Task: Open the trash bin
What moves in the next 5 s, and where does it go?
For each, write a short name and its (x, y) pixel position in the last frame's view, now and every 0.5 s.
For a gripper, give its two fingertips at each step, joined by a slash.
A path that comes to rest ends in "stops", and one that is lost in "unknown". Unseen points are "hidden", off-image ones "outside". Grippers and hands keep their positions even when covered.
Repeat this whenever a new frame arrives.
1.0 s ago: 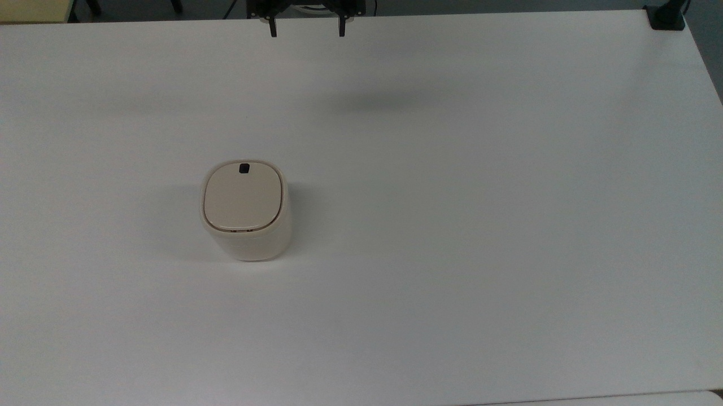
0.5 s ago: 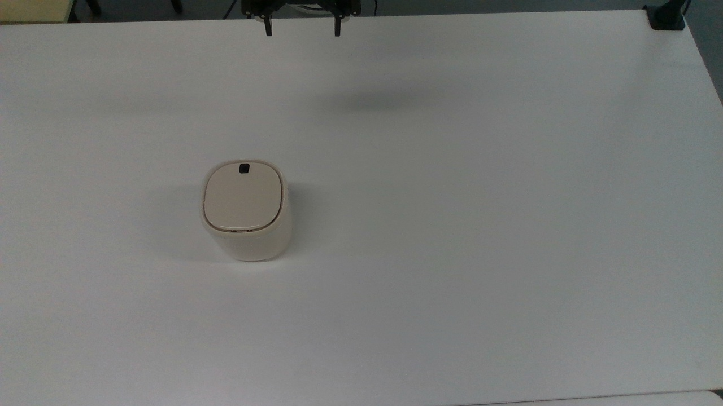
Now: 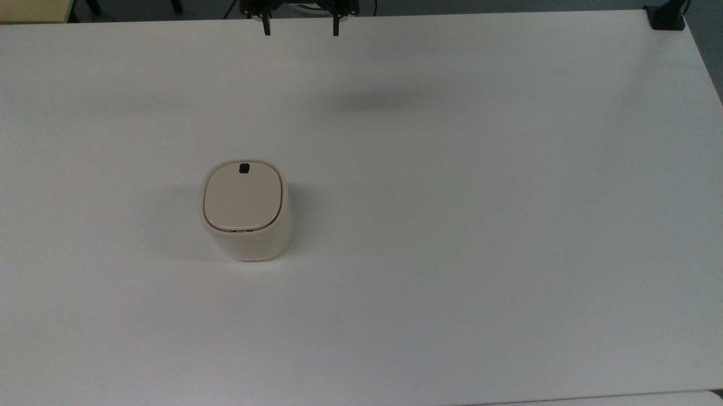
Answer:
gripper: (272, 32)/(333, 32) (287, 38)/(320, 38) (303, 42)/(303, 42) (278, 93)/(279, 93) (260, 166)/(261, 166) (247, 178)/(247, 178) (240, 179)/(241, 179) (239, 168)/(241, 168) (264, 85)/(271, 85) (296, 36)/(311, 36) (272, 30)/(334, 31)

